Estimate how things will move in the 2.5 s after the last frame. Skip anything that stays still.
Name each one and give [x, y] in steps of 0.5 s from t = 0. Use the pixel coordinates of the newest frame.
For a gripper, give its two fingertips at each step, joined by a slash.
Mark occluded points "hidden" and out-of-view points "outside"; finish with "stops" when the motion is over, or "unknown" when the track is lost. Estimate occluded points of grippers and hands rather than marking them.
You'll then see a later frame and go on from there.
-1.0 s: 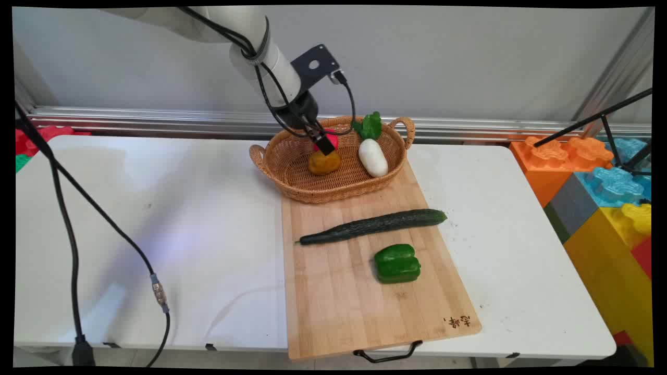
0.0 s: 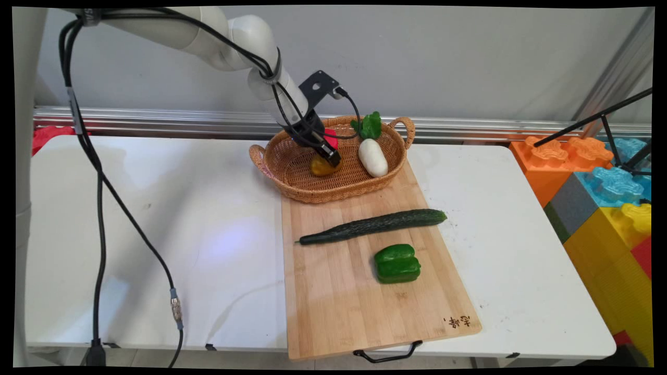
yellow-brown potato: [324, 162] [319, 155] [325, 135] [329, 169] [318, 225] [316, 256]
black robot gripper: [336, 165]/[321, 153] [331, 156]/[316, 145] [336, 139]/[321, 126] [338, 175]/[323, 159] [323, 234]/[312, 215] [318, 268]/[311, 246]

